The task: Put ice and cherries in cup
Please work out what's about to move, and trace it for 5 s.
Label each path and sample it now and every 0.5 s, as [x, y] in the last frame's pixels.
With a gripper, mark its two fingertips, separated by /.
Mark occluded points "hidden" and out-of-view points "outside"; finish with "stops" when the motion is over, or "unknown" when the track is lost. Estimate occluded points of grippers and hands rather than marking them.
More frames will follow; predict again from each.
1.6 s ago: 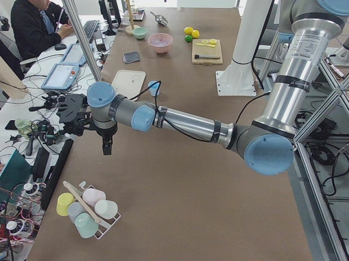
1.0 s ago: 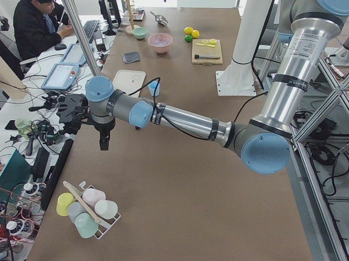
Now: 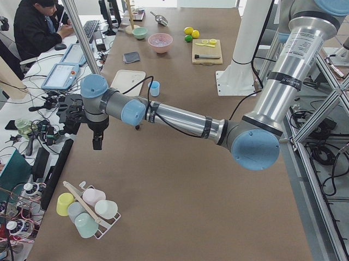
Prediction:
robot's left gripper: [99, 148]/[102, 131] [95, 139]/[96, 121] [92, 140]/[98, 123] [91, 133]/[98, 117] [90, 129]/[98, 114] stops
robot's right gripper: [163, 1]/outside [163, 1]/outside [158, 3]/outside [155, 18]/[155, 14] [159, 35]/[159, 31] [162, 41]/[162, 37] [161, 44]/[161, 40] [161, 45]/[161, 41] [162, 47]/[162, 43] [162, 47]/[162, 45] [159, 42]/[159, 40]

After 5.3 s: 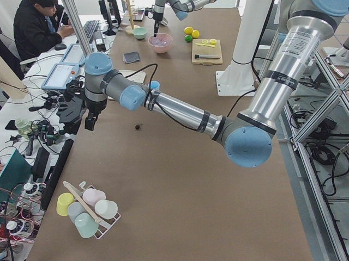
clear ice cube: [155, 36] [151, 45] [148, 53] [147, 61] [150, 68] [153, 75] hidden hidden hidden hidden hidden
robot's left gripper: [91, 129]/[98, 114] [96, 130]/[103, 115] [97, 131]/[104, 116] [97, 131]/[104, 116] [98, 133]/[105, 117] [99, 131]/[107, 116] [102, 130]/[110, 115] [103, 131]/[110, 116] stops
robot's right gripper: [154, 37]/[154, 35] [143, 34]/[143, 33] [144, 50]/[143, 48] [151, 64]/[150, 62] [154, 74]/[153, 72] [155, 77]/[153, 75] [153, 80]/[152, 78] [152, 81]/[151, 79] [152, 81]/[150, 78] [151, 77]/[147, 71] [151, 59]/[148, 54]

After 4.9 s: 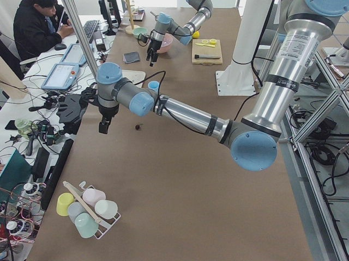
robot's left gripper: [105, 132]/[112, 117] [108, 132]/[115, 117] [112, 131]/[119, 115] [114, 129]/[121, 114] [114, 128]/[121, 113] [114, 128]/[121, 113] [114, 126]/[121, 111] [113, 126]/[121, 111] [113, 124]/[121, 109] [114, 121]/[121, 107] [114, 121]/[122, 106]
robot's right gripper: [151, 66]/[147, 60] [152, 44]/[150, 39] [155, 36]/[156, 30] [159, 40]/[160, 33] [161, 44]/[161, 38] [163, 46]/[163, 41] [164, 47]/[164, 42] [164, 47]/[164, 45] [159, 40]/[159, 38] [147, 33]/[147, 31] [139, 41]/[139, 39]

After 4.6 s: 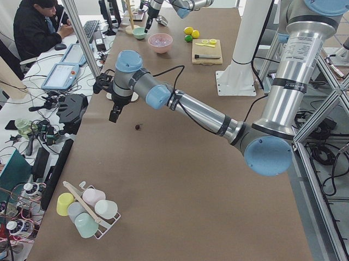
robot's right gripper: [145, 33]/[145, 32] [139, 43]/[138, 41] [142, 62]/[141, 61] [148, 76]/[147, 75] [151, 81]/[151, 80] [152, 82]/[151, 79] [150, 75]/[147, 69] [149, 55]/[147, 49] [153, 40]/[153, 33] [159, 40]/[159, 32] [164, 42]/[164, 38]

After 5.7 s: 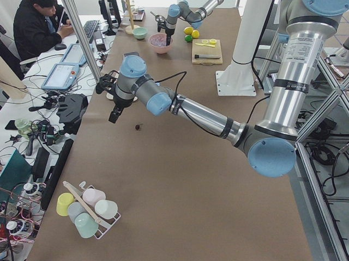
robot's left gripper: [113, 121]/[122, 107] [112, 121]/[121, 107] [111, 121]/[120, 107] [111, 122]/[120, 107] [111, 126]/[119, 111] [110, 125]/[119, 111] [108, 126]/[117, 112] [107, 127]/[116, 113] [105, 129]/[113, 114] [105, 133]/[113, 118] [105, 126]/[113, 112]
robot's right gripper: [167, 47]/[167, 43] [167, 47]/[167, 45] [161, 42]/[161, 40] [152, 34]/[152, 33] [141, 36]/[141, 34] [139, 49]/[139, 47] [140, 64]/[140, 62] [144, 75]/[143, 73] [151, 81]/[150, 79] [152, 81]/[149, 77] [146, 70]/[143, 63]

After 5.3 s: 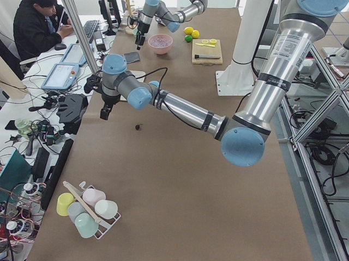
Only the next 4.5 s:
robot's left gripper: [106, 119]/[113, 105] [115, 109]/[121, 96] [125, 119]/[131, 107] [132, 129]/[138, 119] [132, 132]/[138, 123] [133, 131]/[139, 123] [134, 130]/[138, 124] [135, 129]/[137, 126] [132, 119]/[133, 118] [128, 97]/[129, 96]
robot's right gripper: [138, 50]/[136, 45] [138, 22]/[137, 18] [145, 10]/[144, 6] [148, 9]/[146, 5] stops

